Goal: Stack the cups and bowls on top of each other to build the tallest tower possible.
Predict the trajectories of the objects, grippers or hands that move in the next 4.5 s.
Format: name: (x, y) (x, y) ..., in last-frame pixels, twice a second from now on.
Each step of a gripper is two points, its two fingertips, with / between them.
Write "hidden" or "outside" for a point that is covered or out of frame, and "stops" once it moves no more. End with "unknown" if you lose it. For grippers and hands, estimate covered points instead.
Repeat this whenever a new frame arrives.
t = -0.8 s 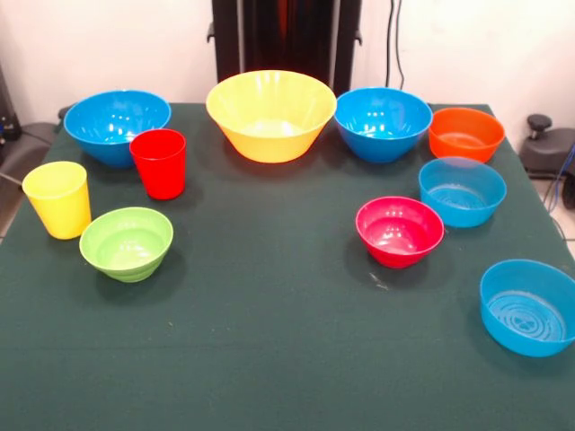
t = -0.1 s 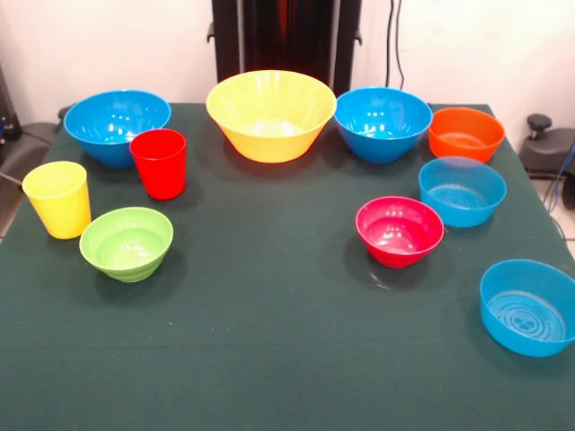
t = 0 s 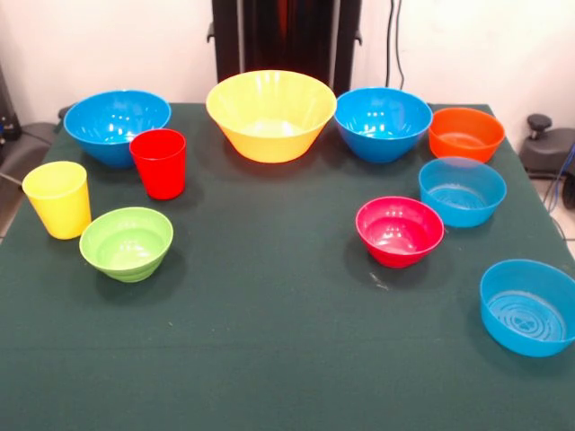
red robot gripper with black fingers: outside outside (291, 45)/(331, 52) (276, 73)/(315, 82) (263, 113)/(302, 123) (248, 167)/(287, 177) (235, 203)/(272, 211) (234, 203)/(272, 212) (228, 190)/(266, 199) (219, 171)/(258, 181)

